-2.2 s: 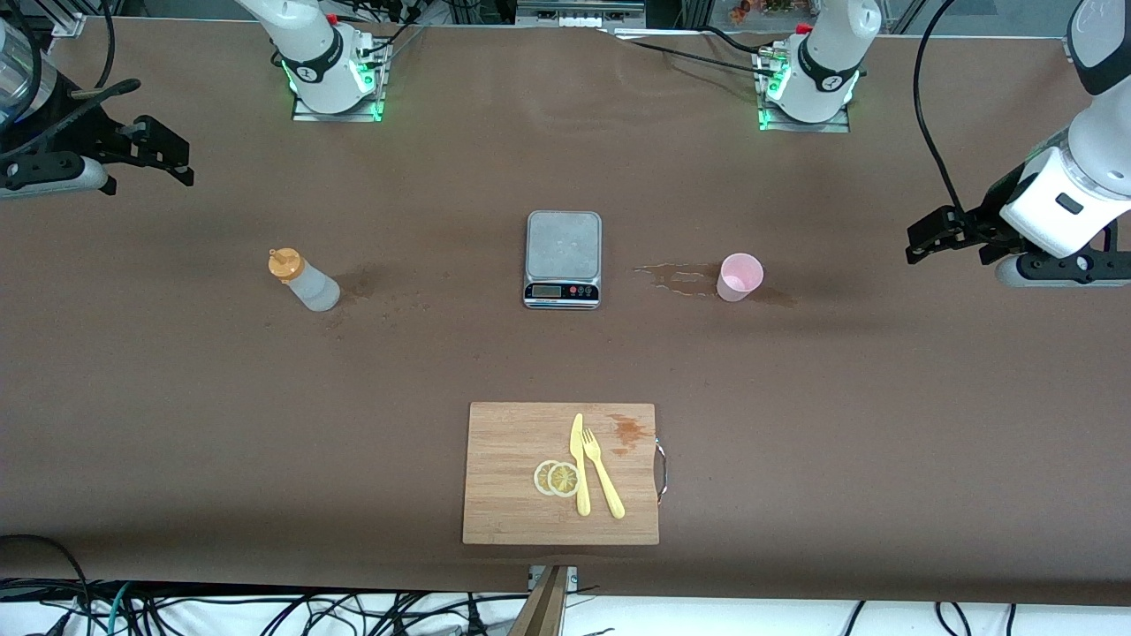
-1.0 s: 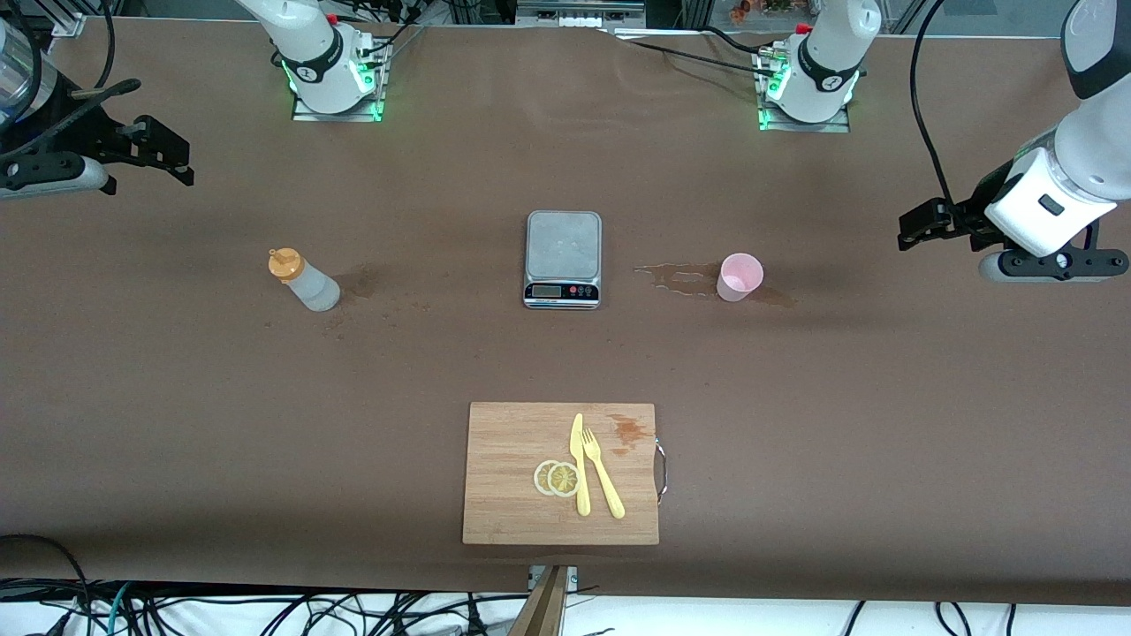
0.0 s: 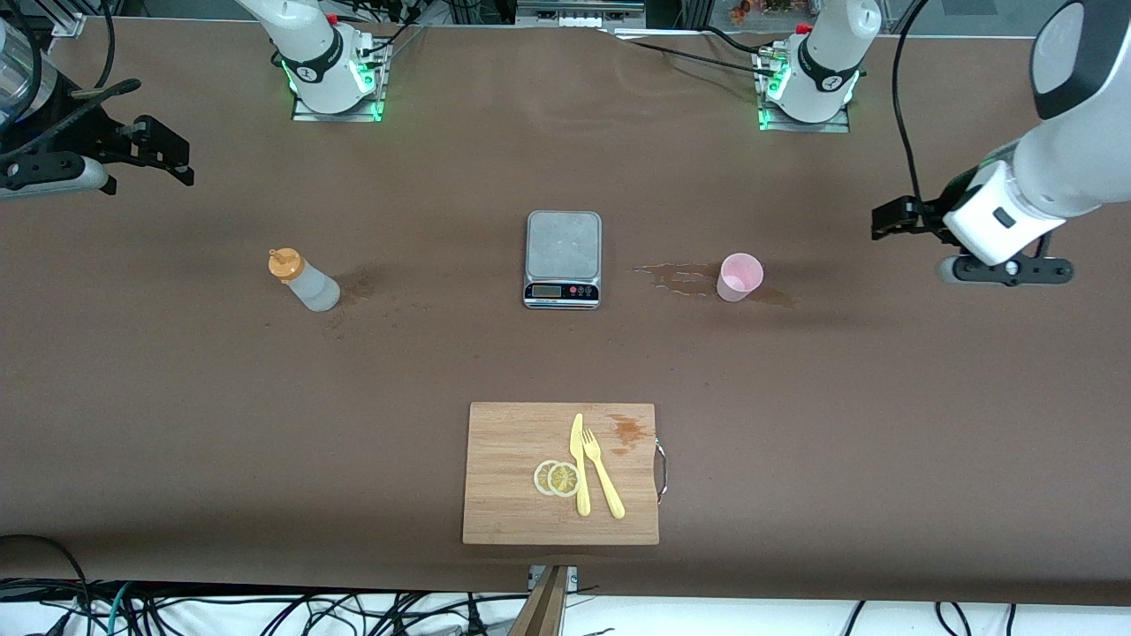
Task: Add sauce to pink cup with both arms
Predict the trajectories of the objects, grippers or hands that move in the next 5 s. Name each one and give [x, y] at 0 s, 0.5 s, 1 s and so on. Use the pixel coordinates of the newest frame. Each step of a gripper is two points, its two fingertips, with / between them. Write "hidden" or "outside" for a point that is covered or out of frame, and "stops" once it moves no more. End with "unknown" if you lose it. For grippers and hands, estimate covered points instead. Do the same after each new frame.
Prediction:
pink cup: [739, 276] [739, 276] [739, 276] [739, 276] [739, 275] [739, 274] hidden hidden hidden hidden [565, 240]
robot's left gripper: [877, 232]/[941, 234] [795, 246]/[852, 254] [751, 265]/[800, 274] [741, 273]/[786, 281] [749, 275]/[763, 278] [754, 265]/[756, 265] [678, 227]/[680, 227] [583, 230]/[585, 231] [576, 239]/[587, 241] [582, 237]/[628, 241] [713, 224]/[778, 230]

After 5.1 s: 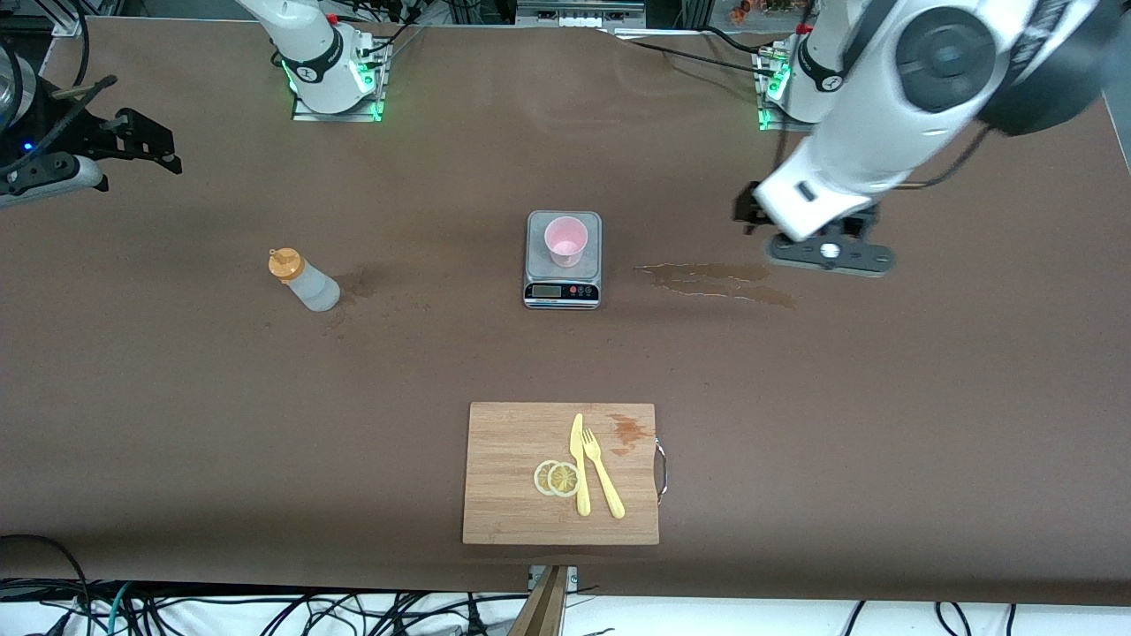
sauce bottle with orange cap: [306, 281] [306, 281] [306, 281] [306, 281] [306, 281] [306, 281] [306, 281] [314, 297] [331, 296] [382, 279] [436, 256]
robot's left gripper: [749, 226]/[817, 235] [875, 220]/[942, 234] [882, 212]/[952, 226] [884, 205]/[954, 218] stops
robot's right gripper: [108, 184]/[176, 169] [123, 208]/[174, 164] [178, 276]/[198, 222] [244, 308]/[244, 256] [288, 300]/[282, 254] [301, 300]/[295, 257] [317, 299]/[312, 266] [326, 307]/[322, 288] [337, 308]/[332, 287] [368, 302]/[367, 278] [423, 275]/[424, 254]

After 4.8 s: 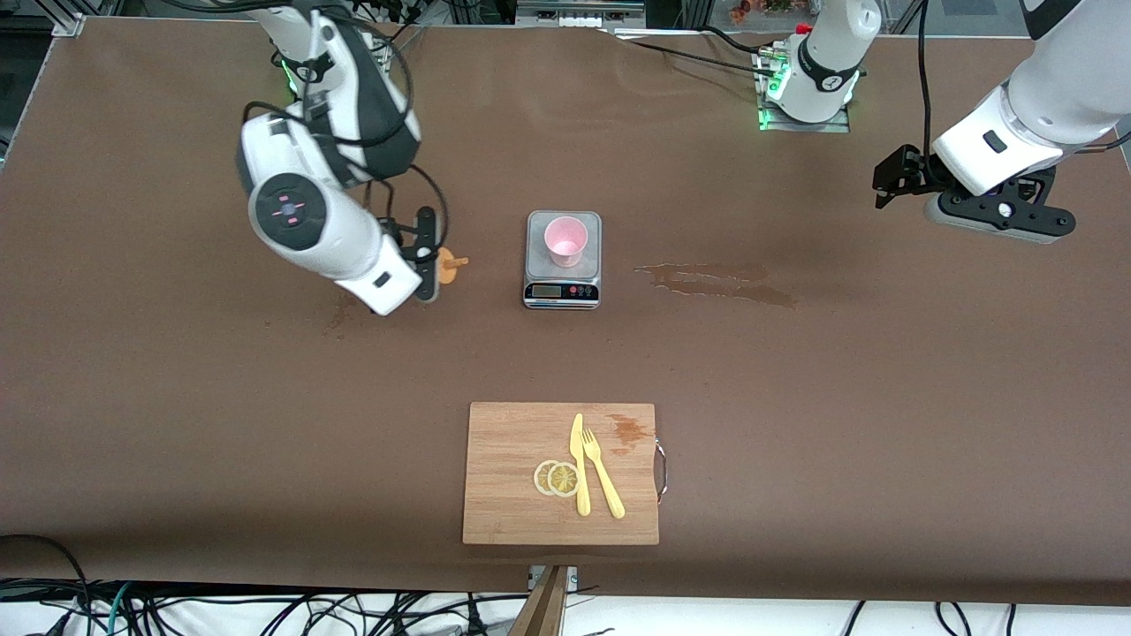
sauce bottle with orange cap: [421, 267] [452, 244] [456, 236] [470, 231] [482, 232] [489, 235] [493, 236] stops
robot's right gripper: [399, 289]/[400, 267] [440, 258]/[442, 238] [443, 247]/[443, 227] [453, 241]/[454, 221] [463, 244]/[465, 225] [463, 248]/[464, 228] [467, 251]/[467, 231] [466, 251]/[466, 232] [468, 248]/[468, 229] stops

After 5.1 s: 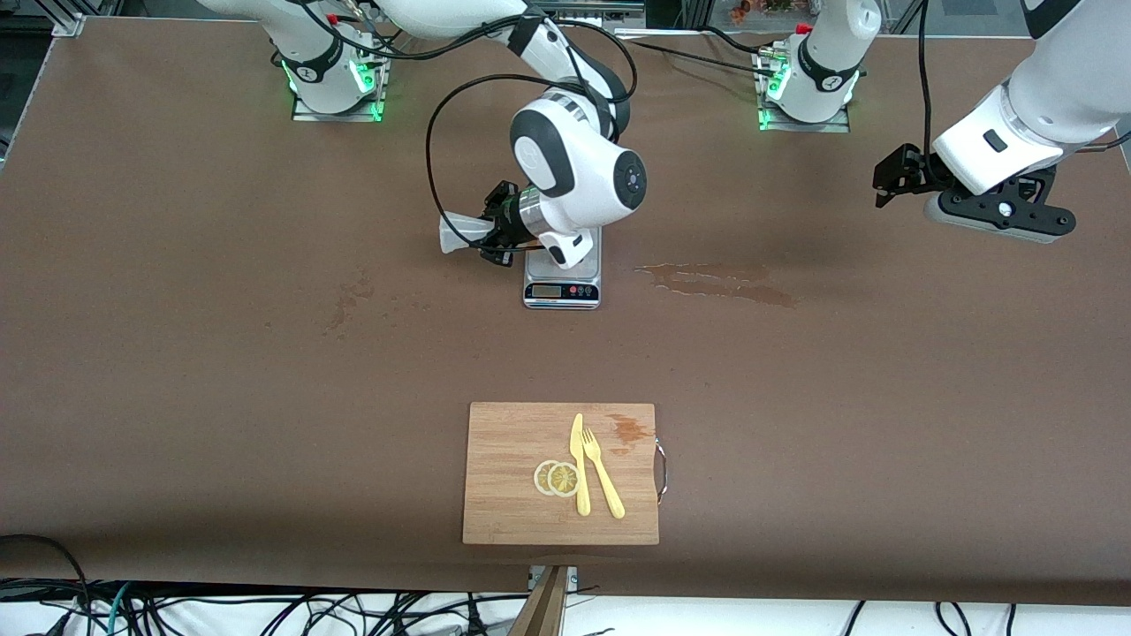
sauce bottle with orange cap: [500, 231] [459, 238] [405, 271] [335, 285] [324, 281] [338, 290] stops
robot's right gripper: [473, 245]/[474, 226] [447, 253]/[452, 231] [395, 278]/[397, 255] [341, 300]/[339, 277] [333, 292]/[328, 272] [353, 299]/[349, 282] [354, 305]/[349, 284] [332, 321]/[323, 277] [256, 315]/[244, 267] [185, 280]/[188, 221] [128, 230]/[168, 173]

